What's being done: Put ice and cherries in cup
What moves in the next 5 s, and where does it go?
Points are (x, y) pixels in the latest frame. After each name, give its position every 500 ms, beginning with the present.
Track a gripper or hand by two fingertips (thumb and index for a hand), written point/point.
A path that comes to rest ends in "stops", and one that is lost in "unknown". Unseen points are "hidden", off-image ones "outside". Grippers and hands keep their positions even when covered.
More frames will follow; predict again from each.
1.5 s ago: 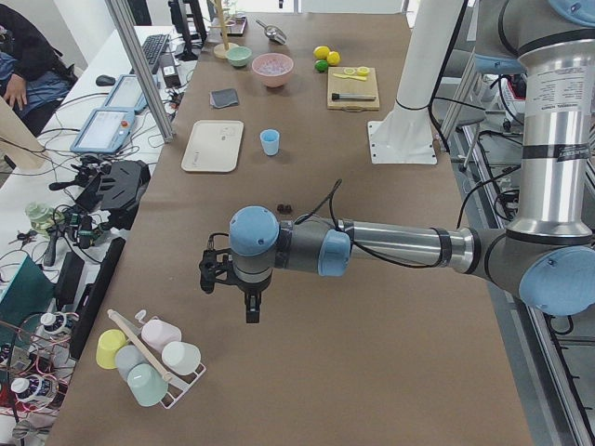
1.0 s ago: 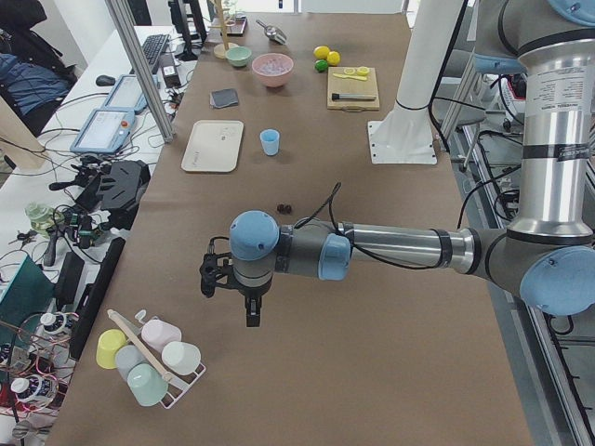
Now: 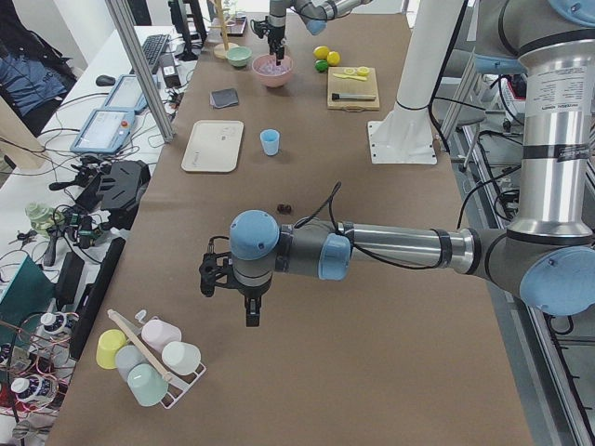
clear ice cube: (279, 72) (279, 72) (279, 72) (277, 72) (271, 75) (265, 77) (266, 99) (269, 125) hidden hidden hidden
robot's right gripper: (280, 66)/(274, 56) (280, 70)/(273, 61) (281, 73)/(275, 66) (281, 76)/(275, 71) (275, 71)/(272, 69) (265, 73)/(264, 71) (266, 114)/(266, 111) (272, 138)/(273, 135) (268, 135)/(268, 128) (266, 102)/(264, 91) (274, 71)/(268, 61)

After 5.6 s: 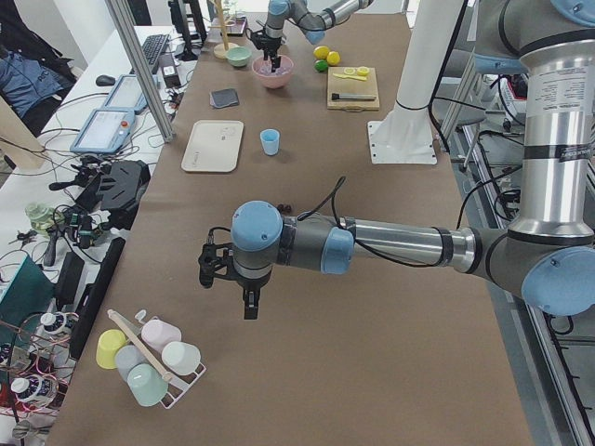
clear ice cube: (273, 72) (273, 72) (273, 72) (272, 69) (270, 85) (270, 125) hidden hidden hidden hidden hidden
robot's left gripper: (250, 310)/(252, 275) (250, 310)/(252, 274) (250, 310)/(252, 275) (250, 310)/(252, 274) (250, 309)/(251, 274) (246, 307)/(248, 272) (245, 307)/(247, 272) (242, 302)/(245, 267) (245, 269)/(251, 238) (263, 225)/(266, 201) (274, 208)/(277, 186)
robot's right gripper: (275, 72)/(268, 61) (276, 76)/(269, 65) (275, 77)/(271, 70) (272, 65)/(268, 60) (273, 90)/(271, 84) (270, 128)/(270, 121) (269, 134)/(268, 127) (273, 128)/(271, 115) (280, 89)/(277, 79) (280, 41)/(276, 33) (283, 12)/(279, 4)

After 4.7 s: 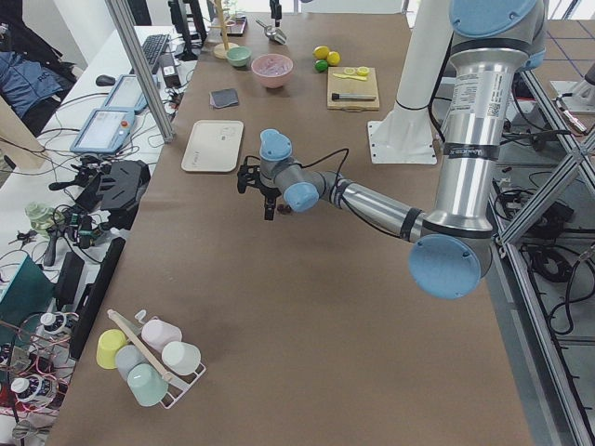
dark red cherries: (284, 208) (284, 208) (284, 208) (284, 208) (282, 204) (269, 179) (265, 156) (270, 136) hidden hidden hidden
human hand on the right: outside outside outside outside outside outside outside (20, 10)/(20, 4) (27, 13)/(25, 7) (38, 19)/(36, 12) (55, 40)/(57, 33)
robot's left gripper: (268, 218)/(271, 196) (276, 206)/(280, 185) (281, 211)/(285, 192) (282, 216)/(285, 201) (282, 212)/(284, 205) (269, 191)/(270, 186) (259, 151)/(259, 147) (270, 134)/(269, 130) (270, 130)/(269, 127) (272, 132)/(270, 121) (273, 166)/(269, 147)
robot's right gripper: (279, 28)/(276, 20) (287, 7)/outside (295, 6)/outside stops

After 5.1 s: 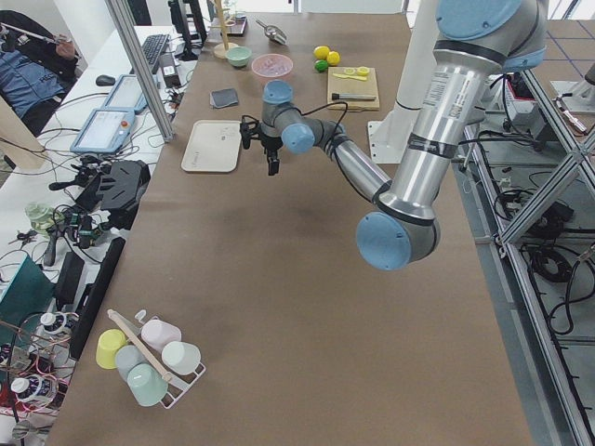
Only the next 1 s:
human hand on the right: (58, 44)/(60, 37) (61, 51)/(65, 49) (64, 58)/(69, 61)
robot's left gripper: (270, 175)/(267, 156) (230, 266)/(234, 236) (234, 327)/(241, 292)

